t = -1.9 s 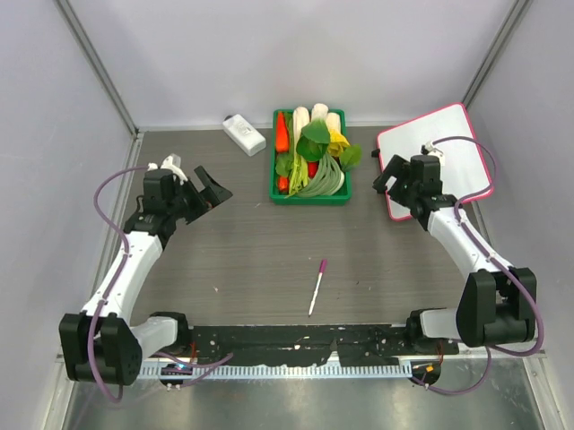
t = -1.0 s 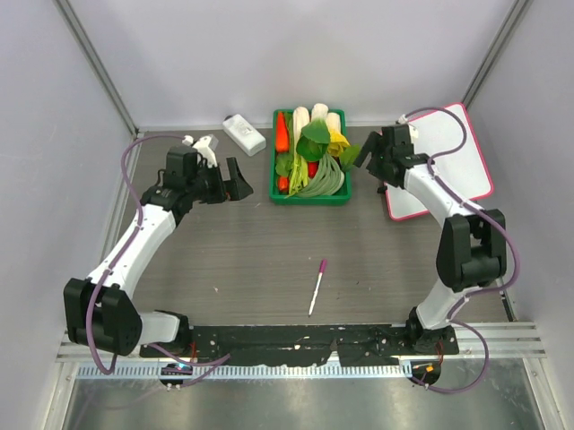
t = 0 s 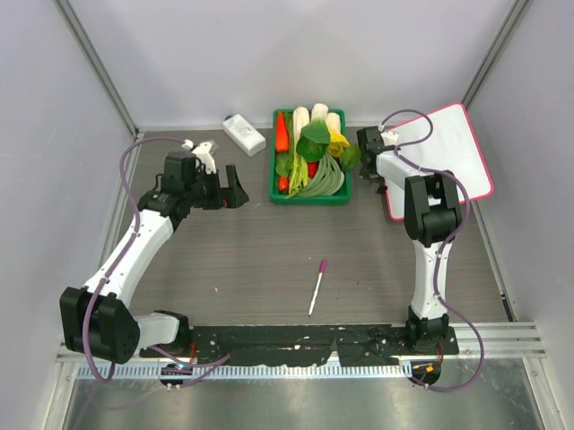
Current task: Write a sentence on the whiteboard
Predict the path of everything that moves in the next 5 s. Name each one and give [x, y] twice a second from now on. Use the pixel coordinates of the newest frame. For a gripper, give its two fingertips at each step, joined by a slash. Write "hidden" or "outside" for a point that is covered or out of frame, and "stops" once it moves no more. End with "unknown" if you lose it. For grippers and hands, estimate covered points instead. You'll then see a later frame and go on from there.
pink-framed whiteboard: [431, 162] [437, 162] [442, 164] [443, 167] [443, 167] [443, 167] [442, 170] [441, 174] [441, 186] [420, 191] [409, 196]
robot's left gripper: [220, 198]/[247, 197] [220, 198]/[248, 197] [221, 199]/[248, 198] [221, 200]/[248, 199] [223, 201]/[250, 200] [224, 202]/[250, 200] [224, 202]/[250, 200] [226, 202]/[252, 201] [227, 205]/[253, 203] [229, 207]/[254, 204] [235, 211]/[261, 210]
robot's right gripper: [374, 180]/[375, 180] [390, 195]/[391, 195] [413, 212]/[414, 213] [413, 207]/[419, 210] [410, 206]/[420, 213] [410, 219]/[424, 227] [417, 216]/[420, 218] [416, 222]/[420, 225] [413, 241]/[416, 244] [390, 248]/[393, 251] [386, 255]/[390, 257]

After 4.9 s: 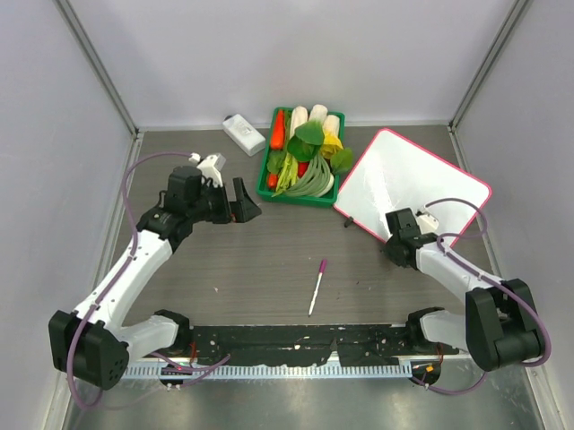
pink-framed whiteboard: [411, 196] [395, 199] [377, 205] [347, 208] [321, 210] stops
white marker with magenta cap: [317, 287] [317, 287] [317, 287] [317, 287] [317, 287] [312, 288] [312, 288] [312, 288] [311, 288] [307, 290] [303, 292]
green tray of vegetables: [303, 156] [297, 157] [292, 158] stops
robot's left gripper: [235, 211]/[260, 210] [237, 215]/[263, 214] [246, 219]/[273, 220] [250, 224]/[276, 225] [262, 252]/[289, 255] [285, 277]/[312, 287] [314, 291]/[337, 301] [298, 293]/[321, 301] [303, 300]/[318, 305] [302, 311]/[303, 312] [293, 315]/[293, 316]
robot's right gripper: [387, 254]/[390, 257] [377, 259]/[381, 262] [366, 268]/[371, 270] [345, 274]/[350, 275] [334, 268]/[338, 268] [326, 281]/[352, 282] [350, 258]/[382, 263] [360, 245]/[391, 254] [370, 227]/[401, 238] [372, 223]/[403, 233] [363, 224]/[393, 232]

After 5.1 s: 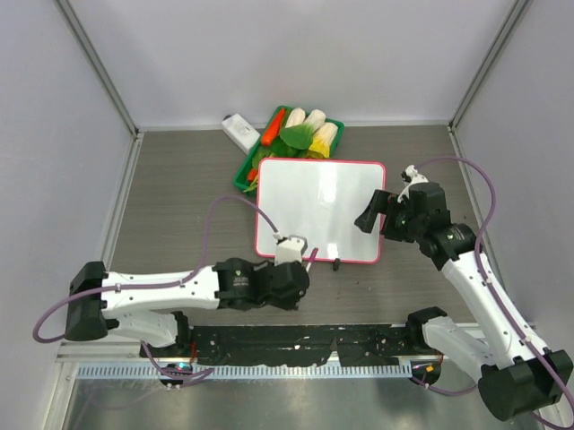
white marker with magenta cap: [304, 277] [290, 193] [297, 186] [300, 192] [300, 194] [306, 190] [310, 187] [309, 186] [309, 191] [309, 195] [315, 198]
robot's left gripper: [297, 295]/[298, 295] [286, 213]/[287, 213] [285, 205]/[286, 205] [288, 211]/[288, 211] [288, 215]/[288, 215] [283, 215]/[290, 218] [294, 221]/[297, 222] [295, 221]/[295, 221] [294, 225]/[295, 225] [292, 229]/[293, 230] [291, 231]/[292, 231]
robot's right gripper: [357, 222]/[386, 229] [348, 208]/[373, 212] [316, 193]/[328, 193] [294, 202]/[298, 199] [288, 207]/[289, 207] [291, 204]/[292, 204] [294, 200]/[295, 200] [293, 204]/[297, 204] [290, 205]/[293, 205] [290, 209]/[291, 208] [292, 210]/[292, 209]

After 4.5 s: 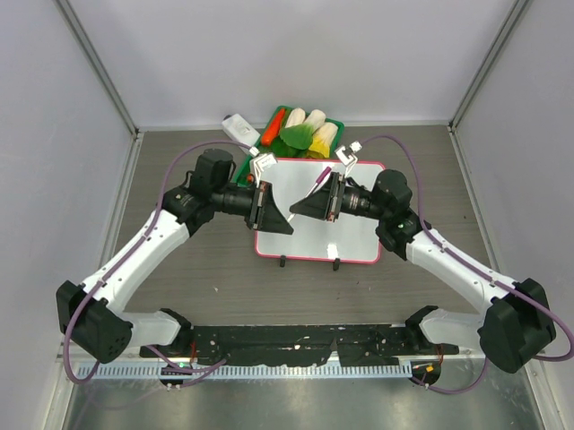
white marker with magenta cap: [309, 195] [316, 198] [323, 200] [337, 206] [343, 209] stops
robot's left gripper: [292, 230]/[292, 230] [291, 231]/[292, 231] [288, 224]/[296, 229] [280, 209]/[292, 214] [267, 212]/[285, 213] [250, 204]/[273, 203] [244, 215]/[269, 213] [242, 229]/[268, 228] [247, 262]/[275, 264] [260, 268]/[284, 271] [272, 263]/[289, 265]
robot's right gripper: [290, 209]/[291, 208] [292, 210]/[293, 210] [301, 213]/[303, 212] [321, 211]/[323, 211] [328, 218]/[331, 217] [328, 217]/[331, 216] [328, 213]/[331, 213] [325, 215]/[327, 215] [326, 214]/[329, 214] stops

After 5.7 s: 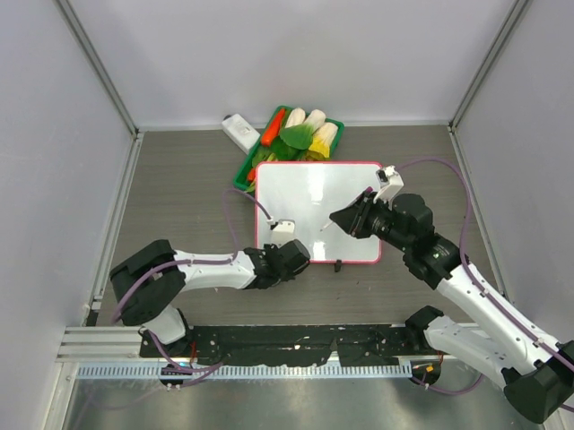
pink-framed whiteboard: [318, 212] [324, 230] [326, 234] stops
white marker with magenta cap: [346, 209] [348, 211] [349, 214] [349, 215] [352, 211] [352, 209] [349, 205] [339, 199] [329, 193] [321, 192] [318, 193]
robot's left gripper: [285, 268]/[287, 268] [293, 294]/[296, 294] [289, 302]/[315, 308] [298, 279]/[329, 290] [286, 216]/[318, 219] [224, 211]/[251, 202] [237, 237]/[255, 224] [250, 238]/[263, 227] [261, 237]/[272, 229] [265, 236]/[274, 230] [269, 240]/[275, 236]
robot's right gripper: [332, 215]/[335, 215] [335, 221]/[338, 221] [337, 224]/[340, 224] [336, 220]/[339, 221] [339, 217]/[342, 217] [340, 215]/[343, 215] [338, 212]/[342, 211] [326, 211]/[329, 211] [318, 201]/[321, 201] [303, 202]/[306, 201] [303, 202]/[306, 201]

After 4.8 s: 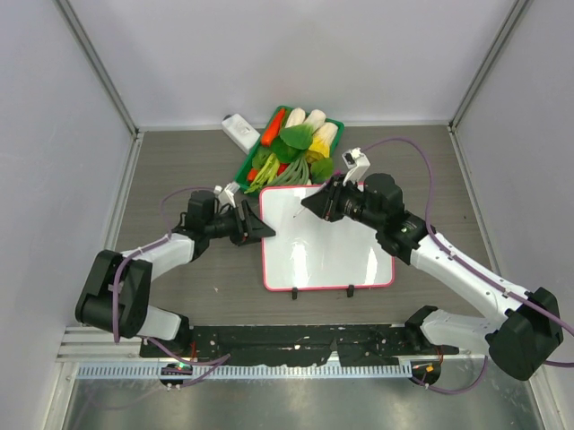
white marker with magenta cap: [318, 193] [318, 193] [316, 197] [313, 188] [311, 187] [309, 188] [306, 189] [305, 191] [308, 195] [307, 199] [306, 202]
robot's left gripper: [266, 237]/[275, 232] [276, 242]/[278, 241] [278, 244]/[279, 244] [278, 246]/[280, 246] [278, 247]/[280, 246] [279, 249]/[280, 249] stops
robot's right gripper: [303, 202]/[306, 201] [303, 202]/[306, 201] [300, 204]/[303, 203] [300, 194]/[303, 193] [297, 192]/[301, 191] [296, 192]/[300, 192] [294, 194]/[297, 194] [290, 199]/[294, 199] [295, 203]/[299, 202] [294, 208]/[298, 207] [291, 212]/[295, 211]

